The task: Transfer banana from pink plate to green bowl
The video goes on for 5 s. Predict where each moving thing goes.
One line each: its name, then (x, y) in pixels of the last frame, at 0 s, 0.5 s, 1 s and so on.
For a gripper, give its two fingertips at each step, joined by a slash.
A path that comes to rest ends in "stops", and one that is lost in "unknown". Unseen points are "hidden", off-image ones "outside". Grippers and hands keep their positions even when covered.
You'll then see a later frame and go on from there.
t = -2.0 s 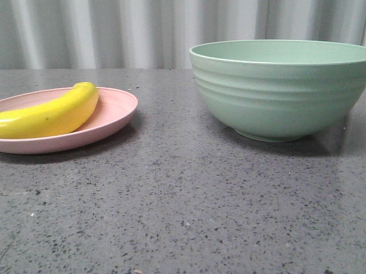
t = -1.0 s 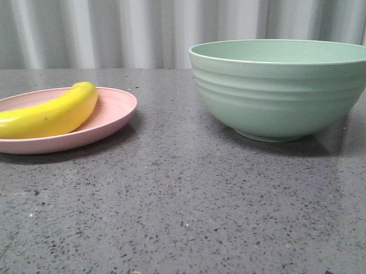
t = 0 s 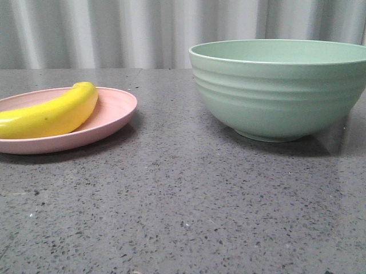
yellow banana: (51, 115) (51, 115) (51, 115) (51, 115) (51, 115) (51, 115) (51, 115) (49, 115) (55, 94) (62, 68) (70, 49)
left gripper: outside outside outside outside outside (18, 37)/(1, 35) (48, 105)/(9, 94) (55, 132)/(24, 116) (65, 112)/(39, 96) (77, 85)/(53, 69) (88, 62)/(65, 48)

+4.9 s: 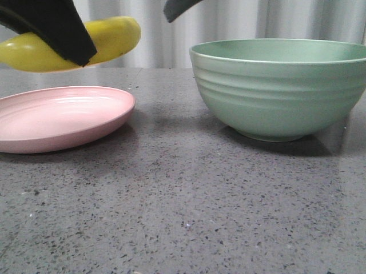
yellow banana: (69, 47) (74, 57) (80, 67) (115, 67) (194, 53) (273, 39) (260, 53) (247, 66) stops
left gripper: (88, 63)/(64, 48) (92, 58)/(67, 50) (96, 52)/(70, 52) (94, 41)/(70, 44) (81, 23)/(63, 22) (68, 5)/(57, 0) outside outside outside outside outside
right gripper: (169, 21)/(140, 0) (157, 31)/(127, 10) (145, 41)/(113, 20) (138, 47)/(105, 26) outside outside outside outside outside outside outside

